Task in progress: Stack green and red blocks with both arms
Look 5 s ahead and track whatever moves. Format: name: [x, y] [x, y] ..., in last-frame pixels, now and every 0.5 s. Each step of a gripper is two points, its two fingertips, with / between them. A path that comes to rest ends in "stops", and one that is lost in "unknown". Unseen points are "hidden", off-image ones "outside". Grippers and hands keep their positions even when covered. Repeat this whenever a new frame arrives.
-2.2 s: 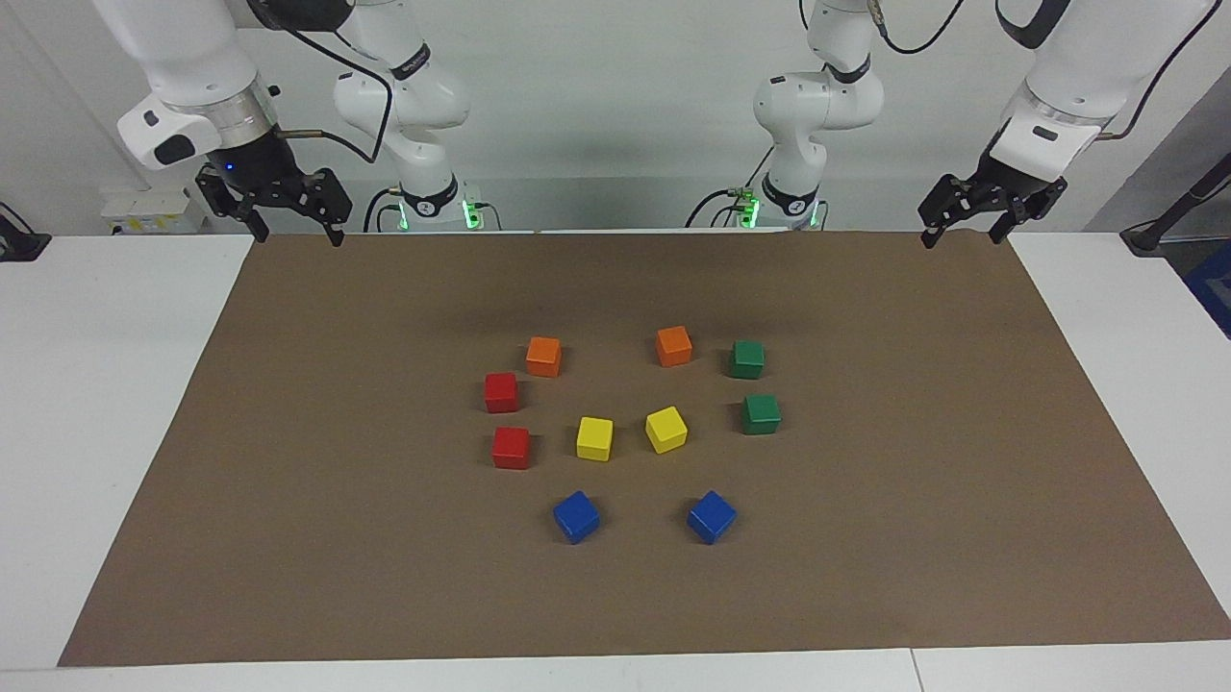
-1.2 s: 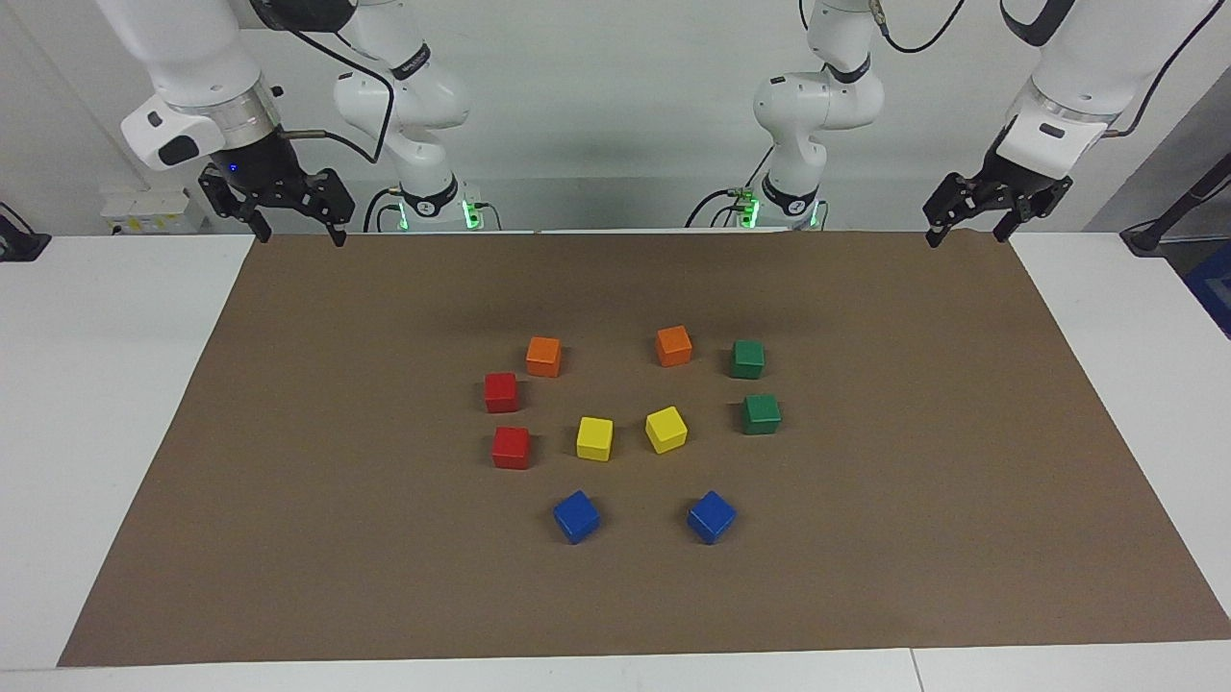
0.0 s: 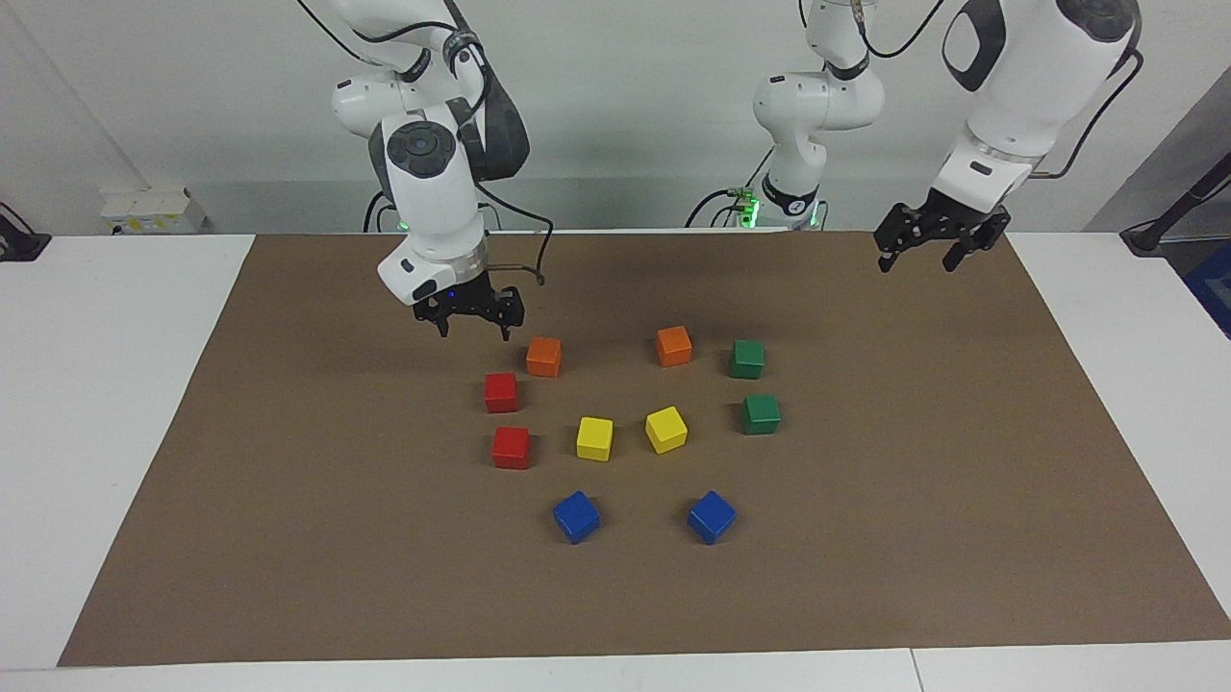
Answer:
red cube: [500, 392] [500, 392] [500, 392] [500, 392] [494, 391] [437, 398] [374, 416] [356, 429] stops
green cube: [746, 359] [746, 359] [746, 359] [746, 359] [746, 359] [746, 359] [746, 359] [745, 359] [744, 359] [787, 344] [891, 315]
robot's left gripper: [883, 267]/[942, 266] [810, 291]/[867, 295] [771, 324]/[826, 330] [746, 336]/[798, 341] [729, 342]/[779, 347] [726, 350]/[775, 355] [724, 358]/[772, 362] [723, 359]/[768, 364] [728, 362]/[756, 365] [755, 353]/[785, 354] [885, 305]/[917, 308]
robot's right gripper: [448, 334]/[504, 338] [454, 353]/[509, 357] [461, 373]/[514, 376] [468, 387]/[519, 390] [478, 392]/[517, 394] [432, 393]/[464, 391] [342, 415]/[375, 412] [342, 427]/[375, 424] [344, 432]/[376, 430] [341, 432]/[379, 429] [320, 413]/[379, 408]

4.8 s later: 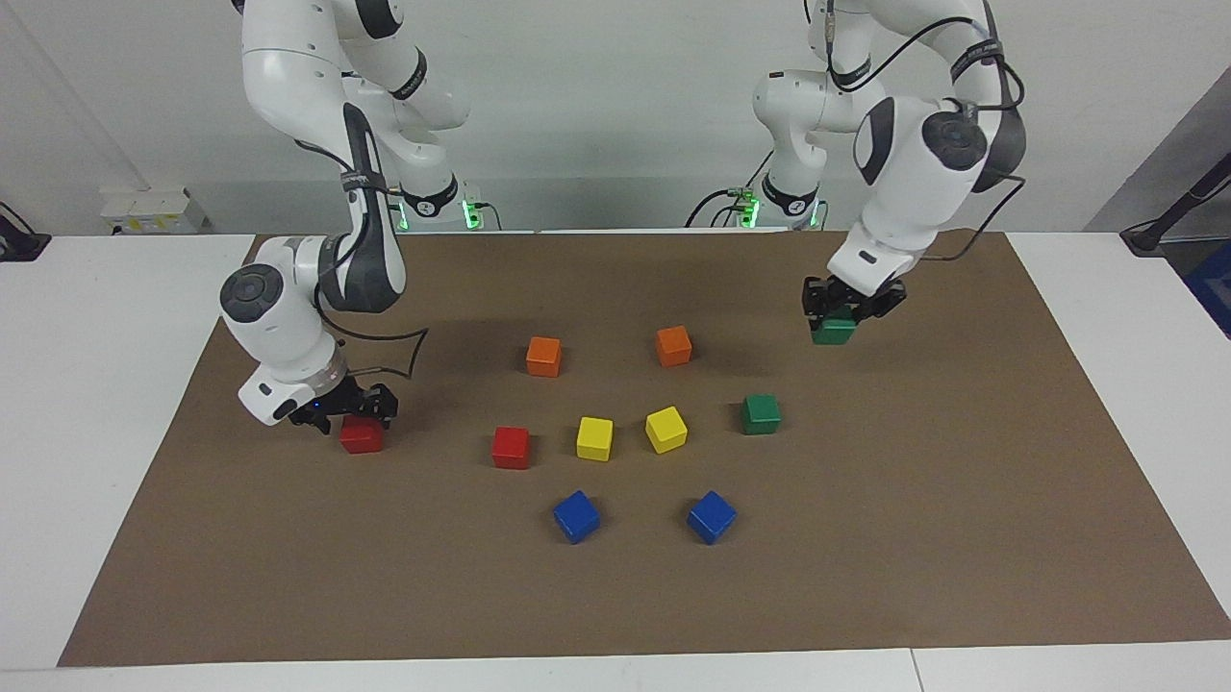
red cube: [512, 448] [512, 448] [512, 448] [512, 448] [512, 448] [509, 448] [455, 424] [341, 397] [332, 408] [341, 411] [343, 413]
green cube: [833, 327] [948, 304] [950, 331] [942, 346] stops
robot's left gripper: [816, 326]/[848, 327] [933, 303]/[964, 306] [936, 333]/[965, 334] [929, 352]/[957, 352] [924, 355]/[951, 354] [921, 354]/[954, 352] [943, 340]/[996, 343] [832, 366]/[887, 365] [773, 394]/[827, 393] [753, 415]/[805, 415] [740, 417]/[791, 416]
robot's right gripper: [328, 430]/[384, 425] [334, 394]/[398, 391] [460, 406]/[520, 408] [467, 433]/[525, 436] [480, 448]/[535, 451] [491, 451]/[527, 453] [448, 423]/[482, 424] [316, 393]/[353, 391] [321, 413]/[357, 411] [329, 415]/[364, 412] [331, 416]/[365, 413]

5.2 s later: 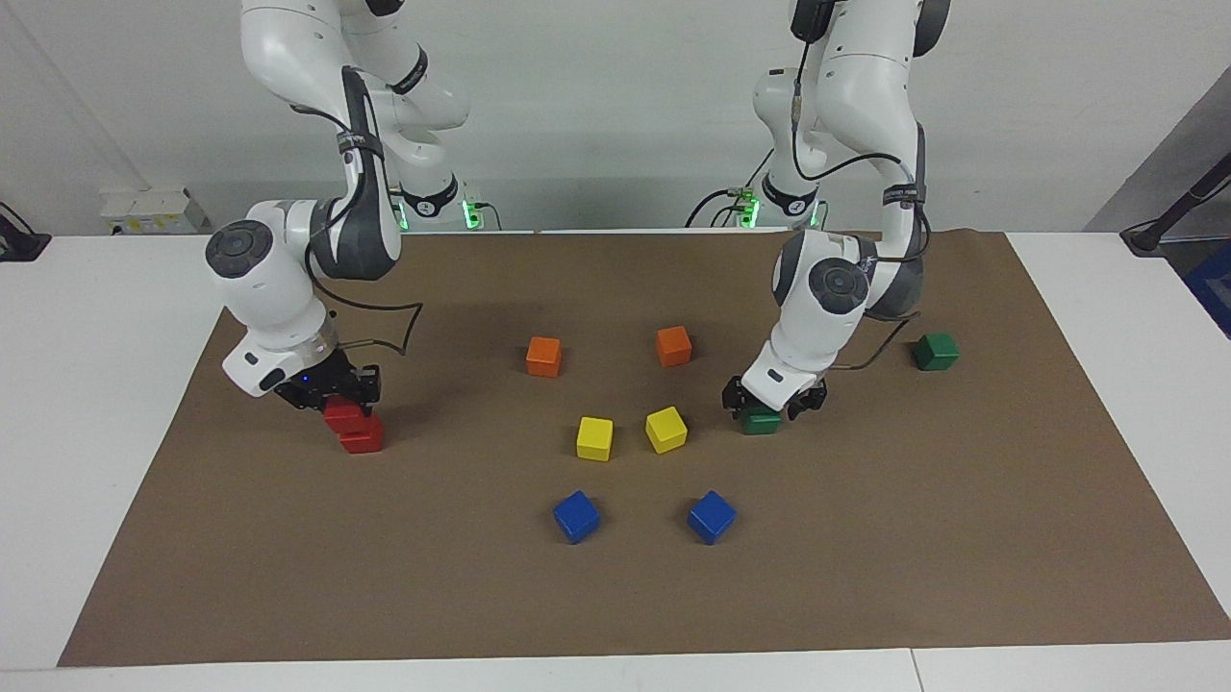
green cube: [760, 413] [760, 413] [766, 414] [827, 385] [935, 331] [971, 322] [958, 332] stops
robot's left gripper: [737, 416]/[788, 416] [730, 413]/[778, 413] [746, 417]/[775, 417] [809, 382]/[840, 380] [925, 320]/[957, 321] [953, 321]/[982, 322] [940, 331]/[969, 332] [939, 332]/[968, 332] [934, 333]/[962, 333] [934, 335]/[961, 335] [925, 332]/[973, 332]
robot's right gripper: [332, 416]/[365, 413] [332, 417]/[366, 415] [334, 422]/[367, 420] [334, 422]/[367, 421] [334, 422]/[367, 421] [329, 422]/[372, 419] [320, 420]/[377, 417] [306, 370]/[372, 365] [292, 277]/[362, 272] [290, 270]/[360, 266] [281, 261]/[352, 257]

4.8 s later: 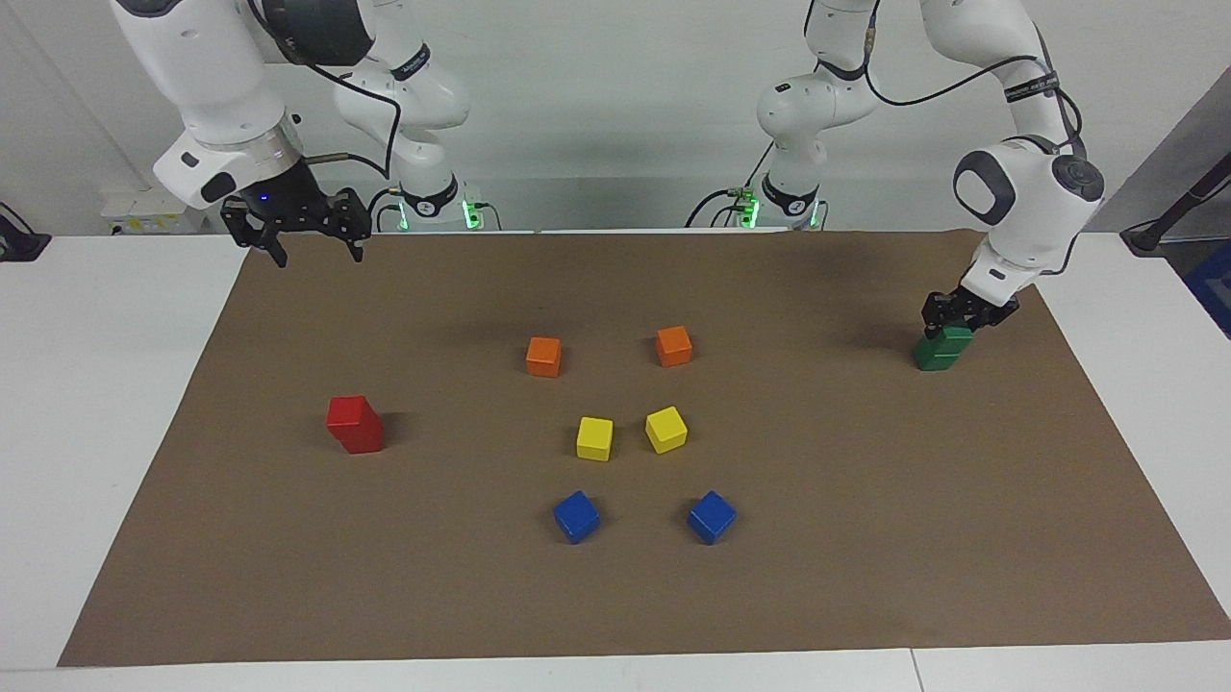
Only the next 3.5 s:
robot's left gripper: [931, 335]/[964, 335] [934, 324]/[984, 325] [971, 279]/[1028, 281] [974, 233]/[1034, 227] [961, 211]/[1023, 208] [965, 212]/[1029, 211] [953, 234]/[1015, 233] [951, 235]/[1013, 234]

